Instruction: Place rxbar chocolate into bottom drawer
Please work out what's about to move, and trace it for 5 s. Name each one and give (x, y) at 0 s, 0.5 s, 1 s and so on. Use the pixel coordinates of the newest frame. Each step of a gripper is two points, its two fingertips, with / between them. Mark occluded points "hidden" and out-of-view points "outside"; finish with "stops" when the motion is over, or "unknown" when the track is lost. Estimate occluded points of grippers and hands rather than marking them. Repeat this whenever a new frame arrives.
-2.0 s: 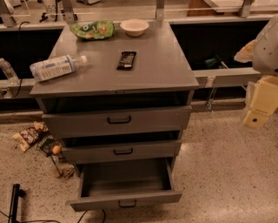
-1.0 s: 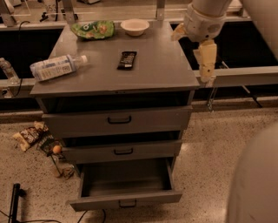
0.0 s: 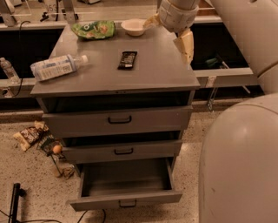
robot gripper with yellow fingers: (144, 26)/(189, 64) (128, 29)/(180, 60) (116, 34)/(171, 56) (110, 38)/(164, 53) (109, 41)/(163, 52) (109, 44)/(162, 51) (107, 47)/(158, 52) (105, 51)/(154, 52) (103, 53)/(148, 53) (101, 54)/(144, 56) (103, 58)/(142, 61)

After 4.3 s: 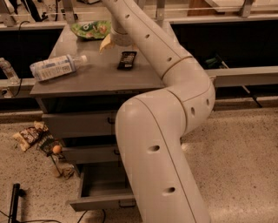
black rxbar chocolate bar: (127, 61) (127, 61) (124, 61) (121, 61) (117, 61) (119, 50) (120, 40) (122, 36) (125, 47) (124, 85) (122, 124)
robot gripper with yellow fingers: (100, 53)/(145, 54) (102, 57)/(143, 59) (106, 59)/(138, 60) (110, 59)/(131, 60) (109, 59)/(126, 59) (110, 47)/(128, 51) (111, 35)/(130, 42) (112, 30)/(132, 40) (115, 40)/(135, 51) (114, 79)/(134, 88) (113, 118)/(132, 128)

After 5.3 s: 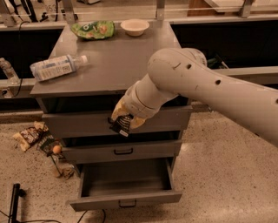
black rxbar chocolate bar: (122, 124) (125, 131) (132, 151) (137, 157) (142, 166) (143, 168) (145, 171) (146, 172) (147, 174) (143, 174) (140, 175)
robot gripper with yellow fingers: (113, 118)/(132, 128) (117, 125)/(134, 135) (125, 144)/(138, 156) (132, 150)/(141, 163) (136, 158)/(142, 172) (138, 160)/(143, 175) (141, 164)/(145, 178) (143, 166)/(146, 180) (144, 168)/(146, 182) (141, 168)/(143, 182) (139, 169)/(140, 182)

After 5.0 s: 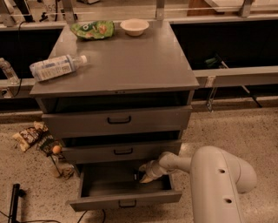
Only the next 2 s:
black rxbar chocolate bar: (140, 175) (137, 177) (135, 181) stops
robot gripper with yellow fingers: (139, 169)/(140, 182) (140, 167)/(141, 184) (142, 163)/(143, 186) (150, 164)/(148, 187) (158, 173)/(156, 181)

